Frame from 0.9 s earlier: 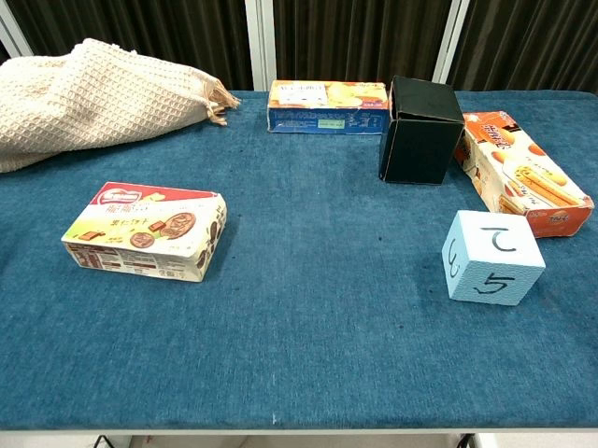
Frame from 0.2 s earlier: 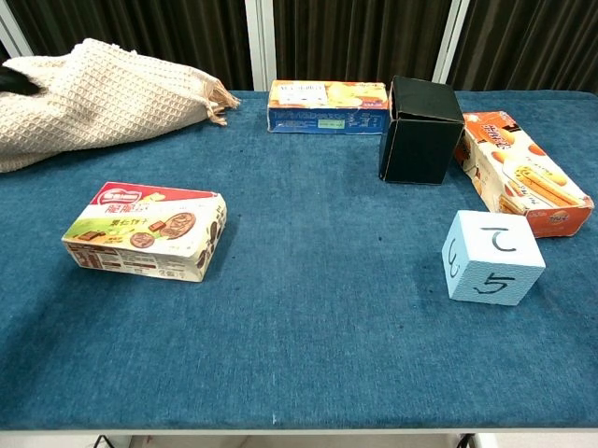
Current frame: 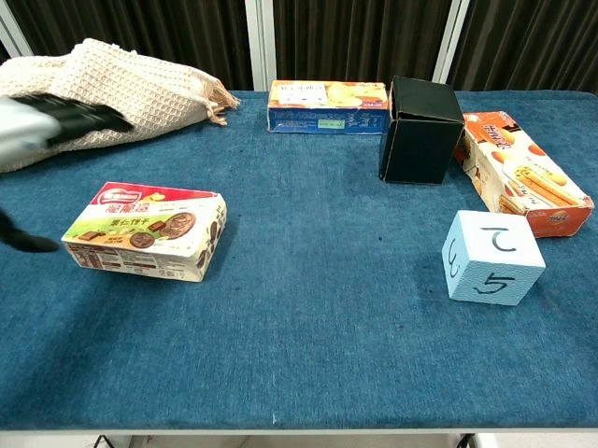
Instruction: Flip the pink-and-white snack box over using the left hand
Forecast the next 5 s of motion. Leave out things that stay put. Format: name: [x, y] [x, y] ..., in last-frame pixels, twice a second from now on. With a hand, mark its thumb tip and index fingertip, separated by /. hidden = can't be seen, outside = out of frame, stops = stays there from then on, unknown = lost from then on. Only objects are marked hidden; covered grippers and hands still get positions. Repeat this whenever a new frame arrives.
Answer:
pink-and-white snack box: [146, 231] [146, 231] [147, 225] [183, 183] [187, 167] [178, 175] [157, 176] [156, 175] [157, 176] [164, 175] [165, 153]
left five-fingered robot hand: [58, 246]/[133, 128] [155, 277]/[220, 183] [162, 263]/[209, 185] [202, 208]/[214, 127] [197, 174]/[193, 107] [182, 188]/[177, 117] [149, 198]/[160, 108] [112, 188]/[152, 81] [116, 187]/[173, 87] [157, 196]/[204, 105] [159, 169]/[189, 86]

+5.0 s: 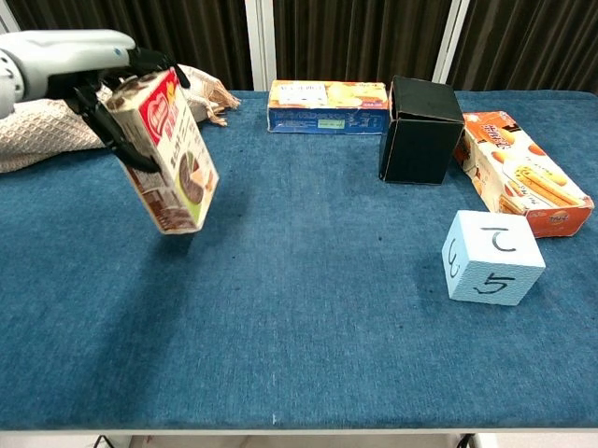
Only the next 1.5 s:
pink-and-white snack box: [165, 153] [171, 154] [176, 183] [181, 195]
left five-fingered robot hand: [159, 169]/[189, 86] [164, 168]/[171, 94] [153, 205]/[160, 119] [90, 197]/[99, 95]

